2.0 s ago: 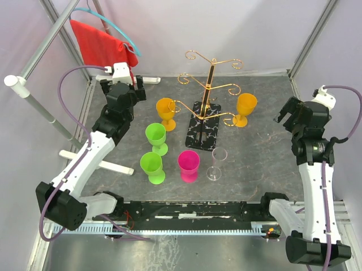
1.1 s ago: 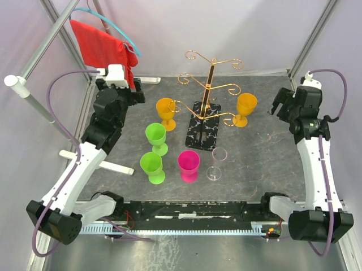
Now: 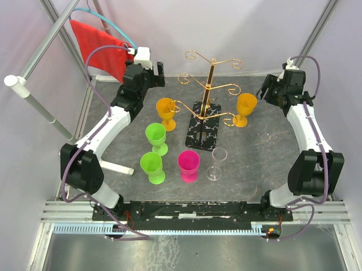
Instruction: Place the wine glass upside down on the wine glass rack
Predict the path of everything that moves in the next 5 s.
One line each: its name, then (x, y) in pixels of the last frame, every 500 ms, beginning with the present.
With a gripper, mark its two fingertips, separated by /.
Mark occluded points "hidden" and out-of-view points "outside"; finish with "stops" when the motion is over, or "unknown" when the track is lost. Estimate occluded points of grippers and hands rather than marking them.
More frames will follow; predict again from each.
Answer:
orange plastic wine glass: (166, 113) (166, 113) (166, 113) (166, 114) (161, 111) (144, 86) (146, 75) (171, 81) (175, 81) (171, 88) (174, 90)
robot's left gripper: (143, 71)/(163, 72) (145, 87)/(163, 89) (149, 101)/(165, 104) (158, 107)/(160, 108) (153, 105)/(153, 105) (133, 80)/(133, 80) (131, 66)/(131, 66) (157, 74)/(157, 74) (160, 73)/(160, 73) (156, 82)/(156, 82) (154, 88)/(154, 88)
robot's right gripper: (258, 94)/(271, 99) (262, 96)/(278, 101) (265, 101)/(281, 106) (265, 102)/(281, 107) (264, 102)/(280, 107) (257, 97)/(272, 102) (253, 76)/(267, 77) (219, 74)/(232, 72) (198, 80)/(210, 75) (207, 77)/(221, 79) (196, 72)/(204, 79)

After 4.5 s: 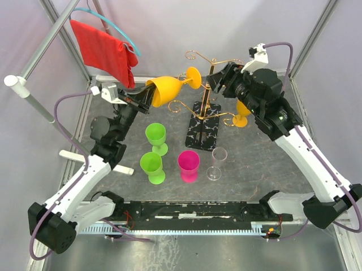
orange plastic wine glass: (171, 89) (174, 90) (178, 92) (178, 93) (179, 93) (186, 89) (207, 83) (250, 99) (244, 122) (237, 119) (232, 117)
robot's left gripper: (156, 82)/(156, 82) (155, 88)/(155, 88) (163, 90)/(163, 90) (164, 92)/(164, 92) (164, 92)/(164, 92) (163, 95)/(180, 104) (144, 106)/(164, 115) (141, 104)/(161, 113) (142, 106)/(163, 115) (145, 109)/(166, 117) (146, 108)/(167, 116)
robot's right gripper: (207, 77)/(221, 79) (196, 72)/(203, 79) (185, 74)/(191, 80) (184, 77)/(190, 83) (183, 75)/(185, 77) (184, 74)/(186, 75) (210, 60)/(212, 60) (260, 78)/(262, 78) (241, 109)/(243, 109) (233, 109)/(235, 109) (230, 106)/(232, 105)

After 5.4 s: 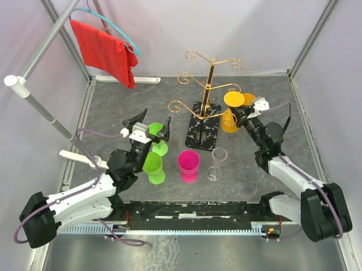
orange plastic wine glass: (231, 115) (227, 111) (224, 104) (228, 100) (232, 100) (237, 101) (238, 104) (236, 106) (236, 104) stops
orange plastic wine glass: (245, 108) (245, 108) (245, 109) (246, 109) (247, 109) (253, 108) (252, 110) stops
robot's left gripper: (149, 109)/(170, 116) (148, 108)/(169, 115) (148, 109)/(170, 115) (149, 109)/(170, 115) (149, 109)/(171, 116) (150, 109)/(171, 116) (149, 109)/(170, 115) (148, 109)/(170, 115) (149, 110)/(170, 116) (148, 109)/(169, 114) (150, 89)/(173, 93)
robot's right gripper: (230, 104)/(231, 103) (226, 101)/(227, 100) (223, 94)/(224, 93) (229, 89)/(231, 89) (233, 89)/(234, 88) (240, 89)/(242, 89) (239, 92)/(240, 92) (236, 96)/(237, 95) (234, 104)/(243, 101) (243, 112)/(256, 109) (256, 109)/(271, 110)

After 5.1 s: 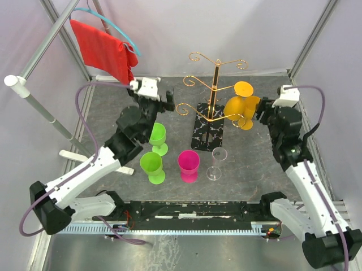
orange plastic wine glass: (251, 111) (251, 111) (251, 111) (255, 111) (271, 101) (282, 72) (229, 63) (188, 69) (167, 81) (151, 92) (144, 96)
robot's left gripper: (149, 83)/(172, 87) (148, 74)/(169, 77) (147, 75)/(168, 79) (146, 73)/(167, 76) (148, 73)/(168, 70) (152, 75)/(162, 61) (152, 77)/(153, 60) (152, 88)/(145, 69) (149, 88)/(139, 72) (148, 90)/(140, 76) (147, 89)/(142, 80)
robot's right gripper: (258, 105)/(275, 106) (266, 109)/(280, 114) (261, 104)/(273, 108) (266, 105)/(266, 105) (287, 99)/(287, 99) (304, 70)/(304, 70) (243, 58)/(243, 58) (203, 63)/(203, 63) (179, 76)/(179, 76) (163, 86)/(163, 86) (155, 90)/(155, 90)

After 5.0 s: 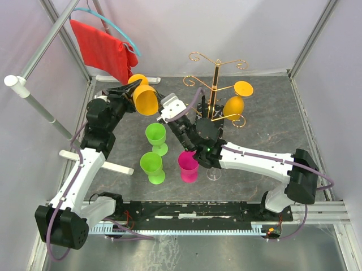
orange plastic wine glass: (144, 96) (145, 93) (149, 85) (145, 69) (158, 80) (167, 78) (176, 76) (184, 76) (191, 74) (194, 73) (191, 71)
robot's left gripper: (147, 89)/(142, 80) (143, 82)/(143, 82) (145, 70)/(145, 69) (137, 45)/(137, 45) (152, 61)/(152, 61) (167, 68)/(167, 68) (179, 61)/(180, 61) (191, 65)/(191, 65) (197, 63)/(197, 64) (202, 61)/(202, 61) (195, 58)/(195, 58)
robot's right gripper: (155, 90)/(155, 90) (155, 90)/(155, 90) (159, 102)/(169, 95) (185, 109)/(204, 97) (215, 118)/(237, 105) (233, 127)/(255, 114) (232, 134)/(253, 119) (231, 136)/(252, 120) (231, 135)/(253, 120) (228, 135)/(249, 119) (226, 134)/(248, 118)

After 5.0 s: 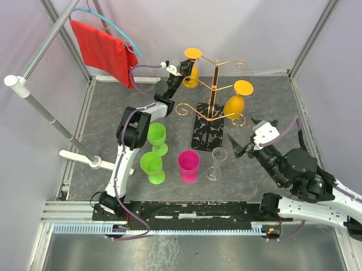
robot's left gripper: (193, 58)/(193, 59) (189, 63)/(190, 63) (190, 61)/(201, 69) (170, 62)/(184, 69) (147, 62)/(163, 66) (110, 60)/(131, 59) (104, 73)/(127, 73) (87, 92)/(112, 90) (81, 100)/(107, 97) (82, 102)/(108, 99) (86, 103)/(111, 100)
robot's right gripper: (226, 134)/(248, 118) (225, 135)/(247, 119) (225, 134)/(247, 119) (225, 134)/(247, 119) (218, 131)/(240, 117) (187, 130)/(205, 113) (146, 139)/(161, 121) (132, 145)/(144, 133) (138, 141)/(147, 133) (142, 144)/(147, 140) (147, 135)/(147, 135)

